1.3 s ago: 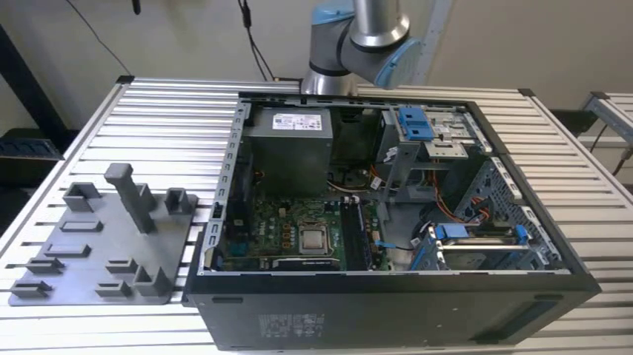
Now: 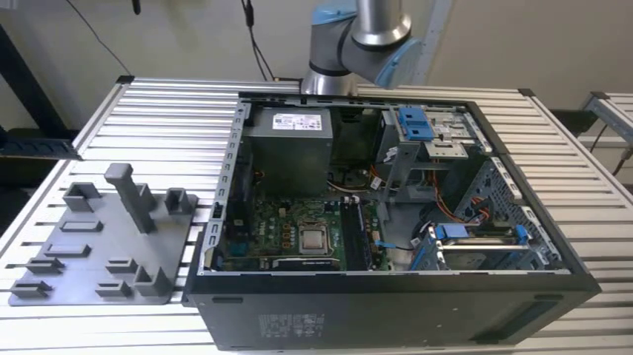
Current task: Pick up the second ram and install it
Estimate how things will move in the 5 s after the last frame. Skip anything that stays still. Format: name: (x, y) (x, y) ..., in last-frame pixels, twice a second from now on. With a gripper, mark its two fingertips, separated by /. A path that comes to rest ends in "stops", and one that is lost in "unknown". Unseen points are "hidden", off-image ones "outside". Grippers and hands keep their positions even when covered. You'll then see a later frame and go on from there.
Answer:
RAM stick: (15, 147) (29, 147) (44, 147) (59, 147) (73, 147) (91, 147) (109, 147) (127, 147) (144, 147) (159, 147) (174, 148)
gripper: outside (6, 148)/(4, 151) (23, 148)/(21, 151) (40, 148)/(38, 150) (59, 147)/(57, 150) (77, 147)/(75, 150) (95, 147)/(94, 150) (114, 147)/(112, 150) (132, 147)/(131, 149) (151, 147)/(150, 149) (167, 146)/(166, 149)

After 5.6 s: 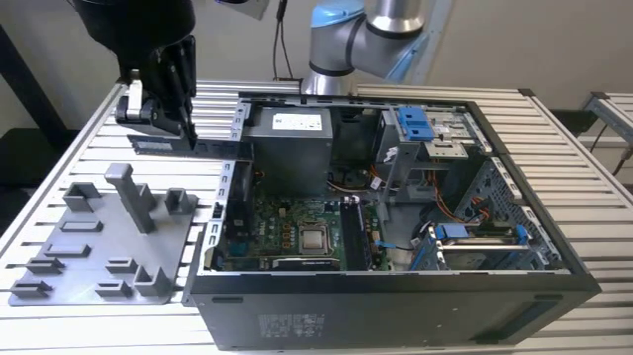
RAM stick: (192, 148) (210, 148) (228, 149) (248, 149) (268, 149) (290, 149) (312, 150) (334, 151) (354, 151) (369, 151) (381, 151)
gripper: (184, 146)/(183, 149) (200, 146)/(199, 149) (218, 146)/(218, 149) (239, 147)/(238, 149) (260, 147)/(260, 149) (281, 147)/(281, 149) (302, 147)/(302, 149) (327, 146)/(327, 149) (346, 146)/(346, 149) (363, 146)/(363, 149) (375, 146)/(375, 149)

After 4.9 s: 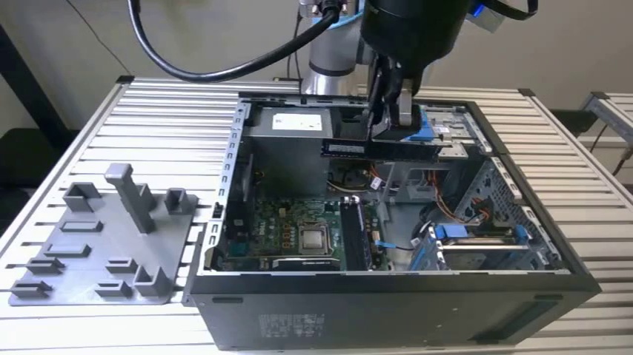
RAM stick: (381, 151) (384, 151) (384, 149) (383, 145) (381, 139) (379, 134) (378, 129) (377, 124) (377, 121) (375, 117) (374, 115)
gripper: (373, 146)/(373, 149) (377, 146)/(378, 149) (377, 146)/(378, 148) (376, 141)/(376, 143) (373, 135)/(374, 137) (372, 129)/(372, 132) (370, 124)/(371, 127) (369, 120)/(370, 122) (368, 116)/(368, 118) (367, 113)/(367, 115) (367, 111)/(367, 113)

